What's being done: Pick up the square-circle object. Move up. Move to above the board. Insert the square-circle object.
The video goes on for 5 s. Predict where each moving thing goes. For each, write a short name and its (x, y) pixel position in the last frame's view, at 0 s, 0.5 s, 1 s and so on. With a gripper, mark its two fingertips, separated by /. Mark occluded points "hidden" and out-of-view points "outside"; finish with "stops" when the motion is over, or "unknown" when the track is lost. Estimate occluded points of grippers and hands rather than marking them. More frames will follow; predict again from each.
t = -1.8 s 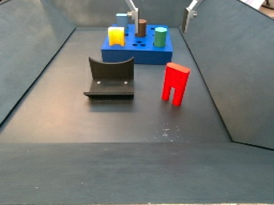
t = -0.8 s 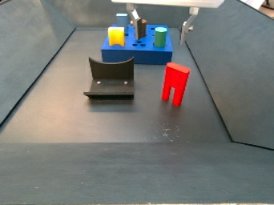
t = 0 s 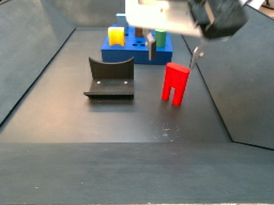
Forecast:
red two-legged square-circle piece: (176, 83) (171, 81) (168, 80) (168, 79) (169, 78) (172, 74) (176, 56) (181, 34) (188, 10) hidden hidden
gripper: (154, 59)/(189, 67) (153, 66)/(187, 75) (159, 72)/(178, 78) (161, 73)/(176, 78) (162, 69)/(177, 73) (165, 65)/(180, 69) (167, 48)/(183, 52) (172, 25)/(191, 28) outside outside outside

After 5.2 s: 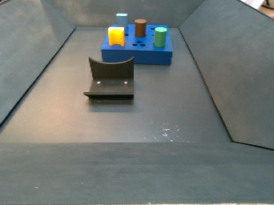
red two-legged square-circle piece: hidden hidden hidden hidden (145, 0) (148, 0) (151, 0) (154, 4) (155, 6) (156, 9) (157, 12)
gripper: outside outside outside outside outside outside outside outside outside (150, 4)/(160, 3) (152, 6)/(162, 6)

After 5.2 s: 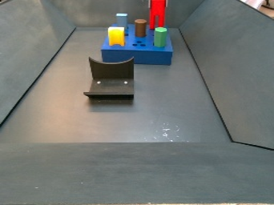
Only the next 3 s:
red two-legged square-circle piece: (158, 14) (158, 14) (158, 15) (159, 16) (159, 17) (160, 18) (155, 24)
gripper: (152, 7)/(162, 6) (152, 7)/(162, 7) (153, 7)/(163, 7) (152, 8)/(163, 7) (156, 8)/(166, 7) (155, 10)/(165, 10) (151, 16)/(160, 16)

